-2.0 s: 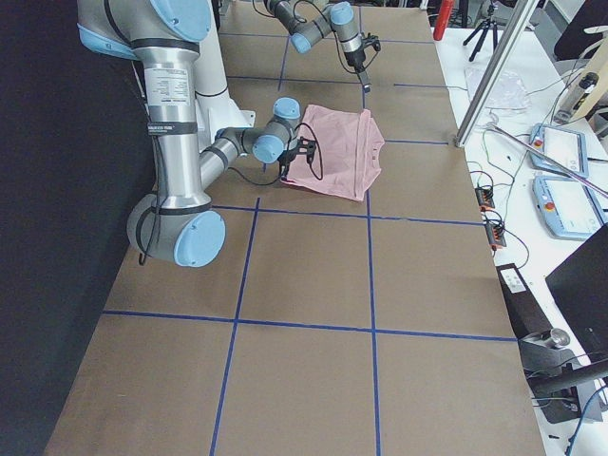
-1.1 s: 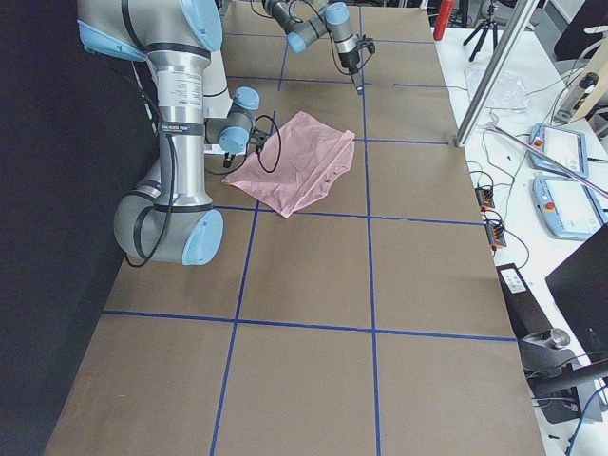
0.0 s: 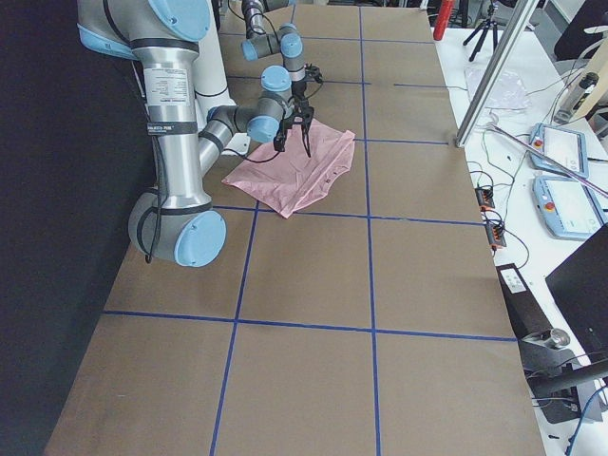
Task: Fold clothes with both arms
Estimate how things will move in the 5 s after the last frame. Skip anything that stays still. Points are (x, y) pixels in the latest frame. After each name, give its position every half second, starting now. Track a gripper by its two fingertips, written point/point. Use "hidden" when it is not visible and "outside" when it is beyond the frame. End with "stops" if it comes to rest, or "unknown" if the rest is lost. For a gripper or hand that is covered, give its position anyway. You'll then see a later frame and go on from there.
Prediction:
pink shirt: (294, 164) (294, 164) (294, 164) (294, 164) (297, 162) (300, 159) (314, 151) (326, 147) (336, 144) (347, 142) (350, 141)
robot's left gripper: (299, 106)/(306, 117) (296, 108)/(303, 119) (296, 109)/(303, 120) (299, 115)/(301, 118) (300, 116)/(300, 116) (314, 110)/(314, 110) (340, 106)/(340, 106) (368, 105)/(368, 106) (390, 112)/(390, 112) (398, 114)/(399, 114) (402, 109)/(404, 112)

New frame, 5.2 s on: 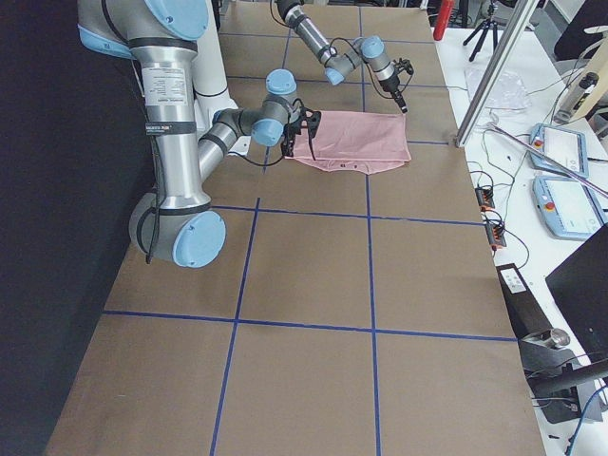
robot's left gripper: (401, 106)/(405, 112) (381, 96)/(387, 103) (337, 95)/(344, 102) (301, 102)/(310, 111) (292, 105)/(300, 115) (290, 105)/(299, 116) (290, 107)/(298, 117) (291, 110)/(296, 116) (293, 112)/(295, 115) stops

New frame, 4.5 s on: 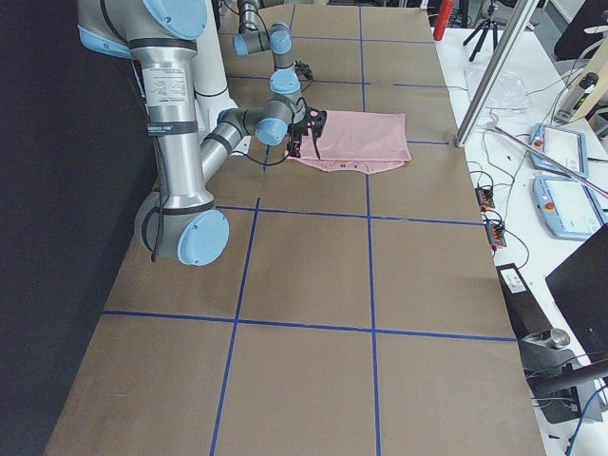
pink shirt: (351, 141) (351, 141) (351, 141) (351, 141) (351, 141) (351, 141) (351, 141) (350, 141) (348, 140) (342, 140) (337, 139)
robot's left gripper: (293, 112)/(293, 112) (293, 110)/(293, 111) (293, 110)/(293, 110) (292, 110)/(292, 110) (292, 110)/(292, 110) (292, 110)/(292, 110) (292, 110)/(292, 111) (292, 110)/(292, 111) (292, 108)/(292, 108) (284, 103)/(284, 103) (274, 100)/(274, 100)
robot's right gripper: (305, 136)/(298, 156) (300, 141)/(291, 160) (303, 140)/(291, 155) (304, 146)/(291, 159) (304, 149)/(292, 161) (303, 151)/(292, 162) (299, 156)/(295, 160) (297, 156)/(297, 157) (298, 151)/(297, 152) (292, 150)/(291, 151) (283, 143)/(282, 145)

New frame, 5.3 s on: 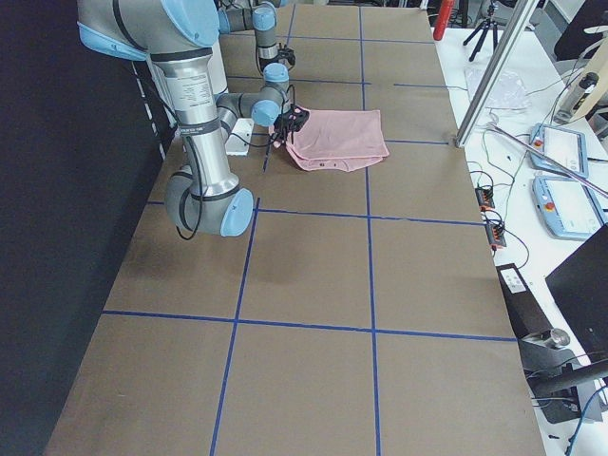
pink shirt: (333, 139) (341, 139) (346, 139) (350, 140) (355, 141) (362, 142) stops
robot's left gripper: (276, 99)/(277, 100) (294, 96)/(294, 96) (303, 97)/(303, 97) (313, 96)/(313, 96) (358, 101)/(358, 101) (376, 94)/(383, 99) (374, 91)/(383, 98) (383, 68)/(390, 74) (395, 29)/(398, 36) outside/(384, 2) outside
robot's right gripper: (286, 144)/(286, 145) (305, 143)/(304, 144) (315, 144)/(314, 145) (328, 140)/(328, 141) (369, 142)/(368, 143) (396, 149)/(391, 158) (409, 146)/(398, 163) (412, 141)/(405, 159) (432, 161)/(433, 181) (414, 212)/(424, 236) (365, 247)/(370, 278)

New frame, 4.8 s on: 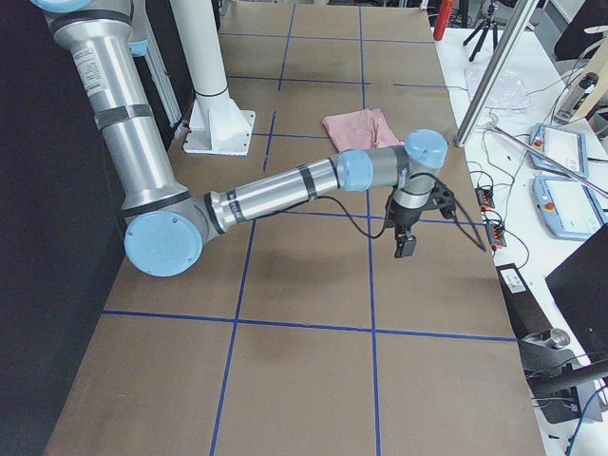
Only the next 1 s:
robot's right gripper: (386, 231)/(394, 259) (357, 256)/(361, 288) (344, 269)/(346, 301)

